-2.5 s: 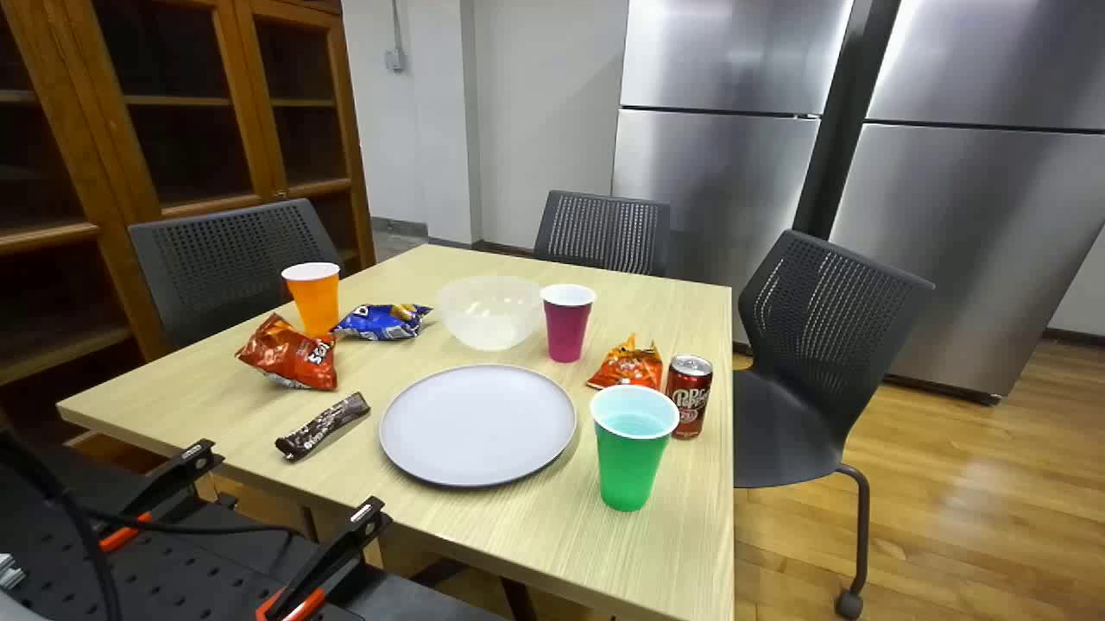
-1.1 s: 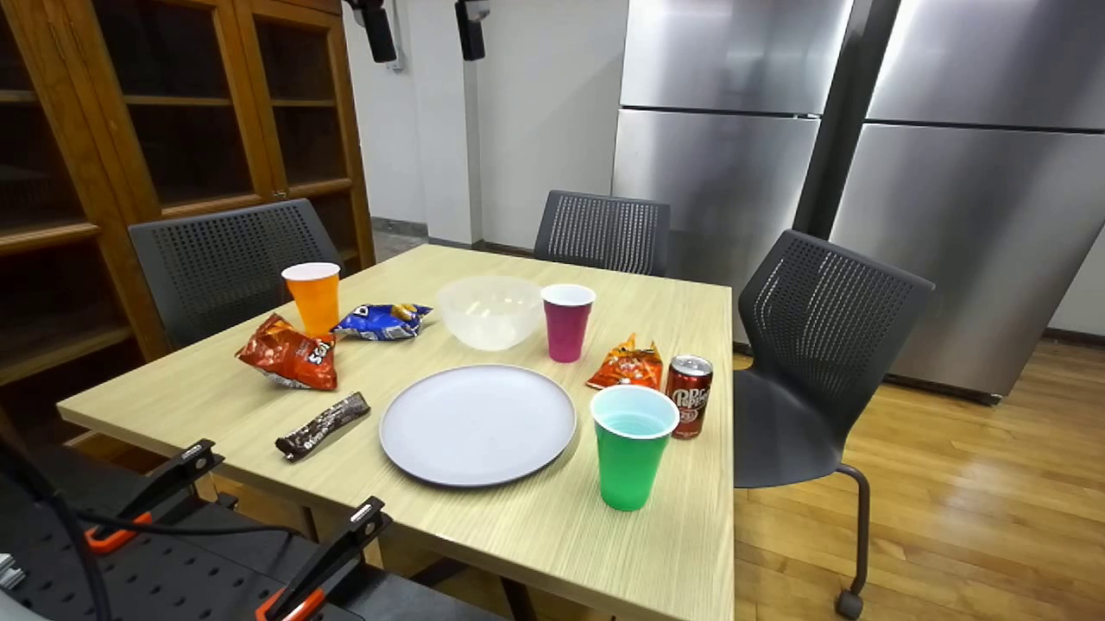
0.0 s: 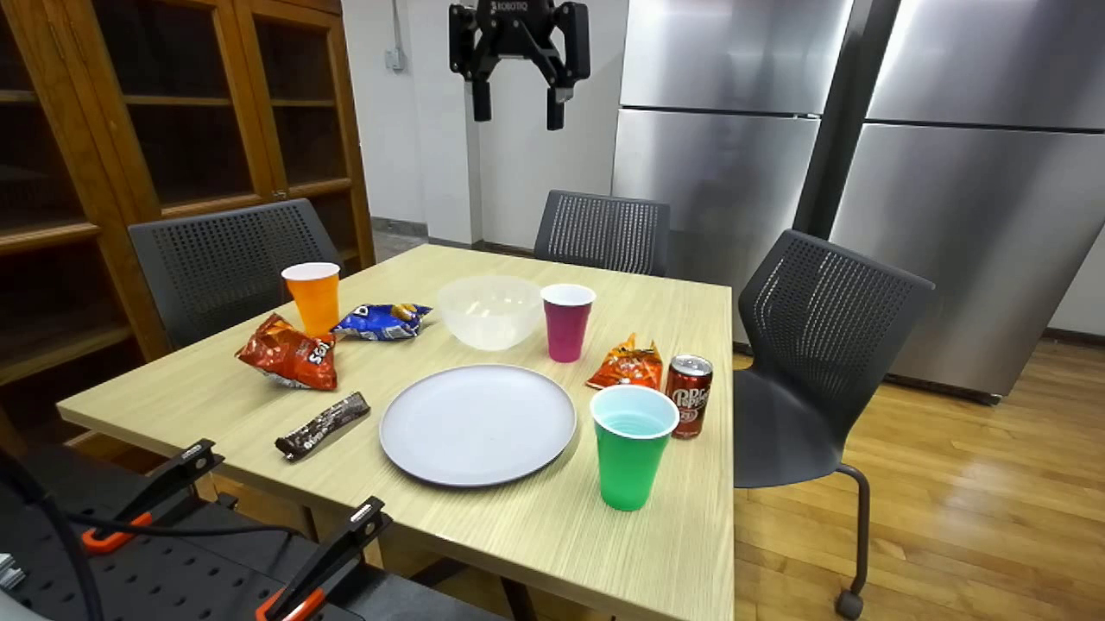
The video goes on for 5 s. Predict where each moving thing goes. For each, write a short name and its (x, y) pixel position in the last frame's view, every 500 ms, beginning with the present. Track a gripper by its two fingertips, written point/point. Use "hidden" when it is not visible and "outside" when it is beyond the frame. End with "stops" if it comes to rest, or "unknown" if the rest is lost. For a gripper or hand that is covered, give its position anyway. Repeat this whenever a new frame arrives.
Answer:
gripper: (556, 129)/(487, 122) (571, 164)/(508, 154) (585, 192)/(526, 183) (591, 222)/(538, 212) (595, 242)/(548, 232) (597, 259)/(555, 248) (597, 281)/(558, 270) (599, 297)/(562, 286) (604, 307)/(568, 296) (606, 313)/(573, 302) (600, 322)/(579, 315)

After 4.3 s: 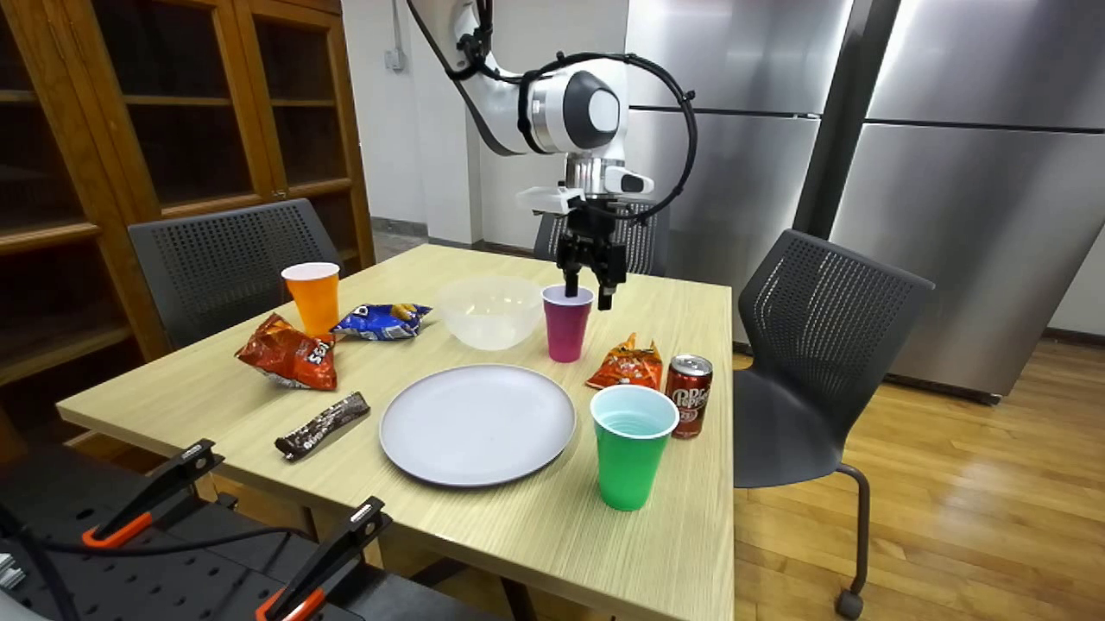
purple plastic cup: (566, 323) (567, 323) (572, 324) (577, 324) (577, 322) (569, 318) (547, 330) (512, 342) (497, 347) (489, 351) (488, 356)
gripper: (605, 311)/(572, 299) (603, 320)/(576, 311) (593, 323)/(586, 320) (591, 313)/(590, 312) (594, 309)/(592, 309) (584, 306)/(583, 305) (562, 318)/(561, 318) (526, 333)/(524, 332) (501, 342)/(500, 340) stops

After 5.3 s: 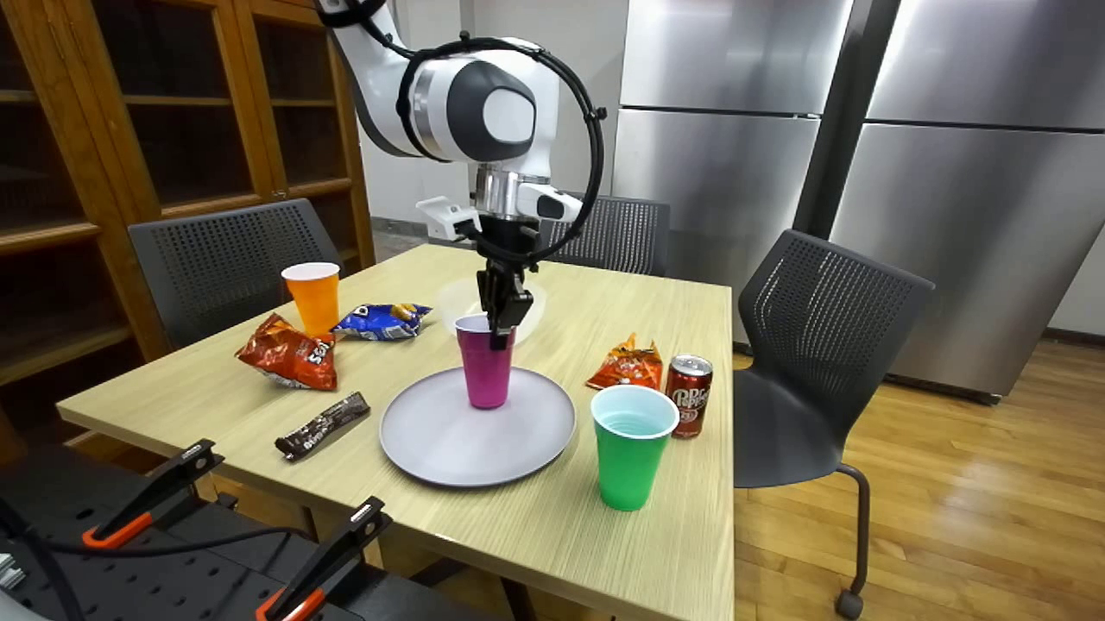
gripper: (498, 350)/(496, 348) (505, 354)/(488, 338) (519, 330)/(492, 304) (545, 299)/(522, 270) (559, 294)/(536, 264) (560, 295)/(538, 265) (578, 297)/(558, 266) (604, 298)/(582, 269) (629, 311)/(609, 284) (644, 333)/(625, 308) (653, 351)/(635, 326)

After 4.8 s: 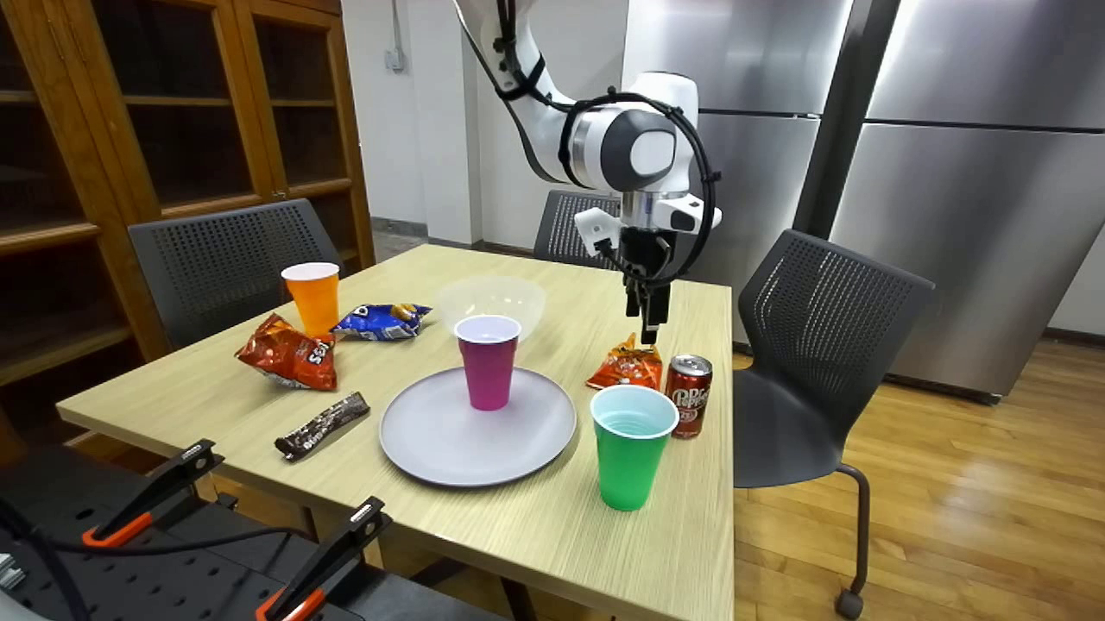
small orange snack bag: (628, 367) (628, 367) (628, 367) (628, 367) (630, 369) (632, 364) (633, 349) (628, 322) (609, 295) (578, 281) (540, 277)
gripper: (650, 344)/(632, 319) (655, 360)/(638, 335) (658, 371)/(641, 346) (656, 375)/(640, 352) (649, 373)/(643, 364) (647, 367)/(647, 367) (651, 349)/(650, 348) (643, 315)/(642, 315) (625, 286)/(625, 286) (590, 273)/(590, 273) (553, 266)/(552, 265)

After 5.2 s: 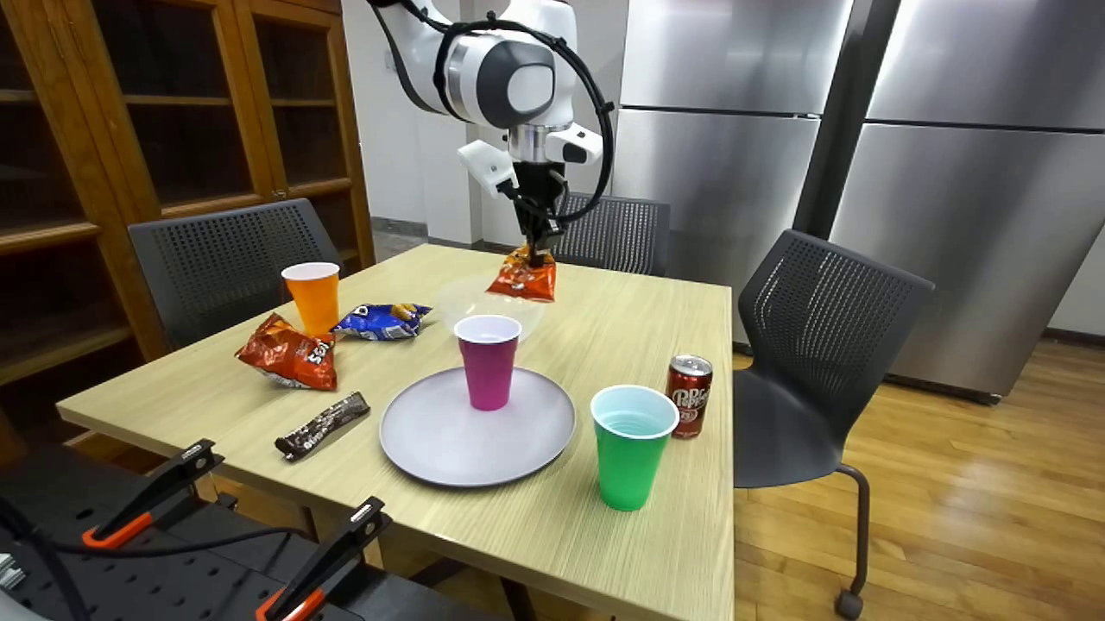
small orange snack bag: (525, 276) (496, 276) (489, 281) (492, 292) (492, 302) (493, 308) (496, 311) stops
gripper: (538, 266)/(537, 266) (507, 267)/(507, 266) (501, 272)/(501, 272) (502, 285)/(501, 284) (502, 296)/(502, 296) (502, 303)/(502, 303) (511, 302)/(499, 294) (521, 282)/(491, 266) (500, 268)/(464, 252) (466, 270)/(427, 258) (455, 277)/(414, 265)

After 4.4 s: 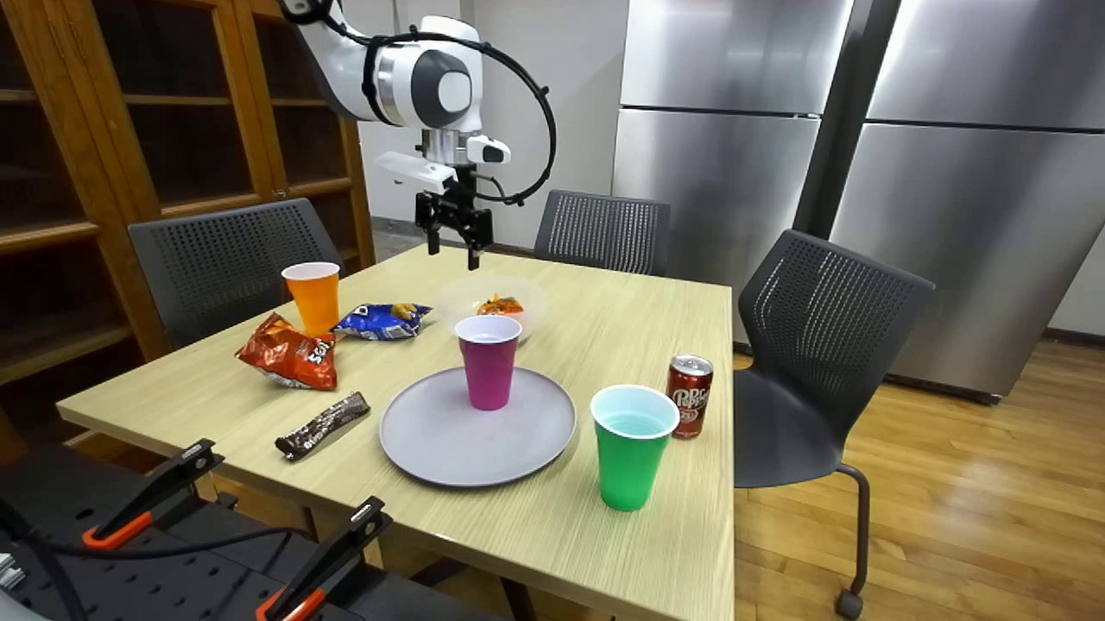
gripper: (473, 269)/(434, 256) (454, 276)/(413, 265) (454, 278)/(414, 267) (437, 281)/(398, 268) (414, 284)/(379, 270) (404, 293)/(374, 276) (398, 300)/(374, 281) (396, 309)/(375, 289) (393, 313)/(378, 297) (389, 308)/(385, 304) (392, 300)/(392, 300)

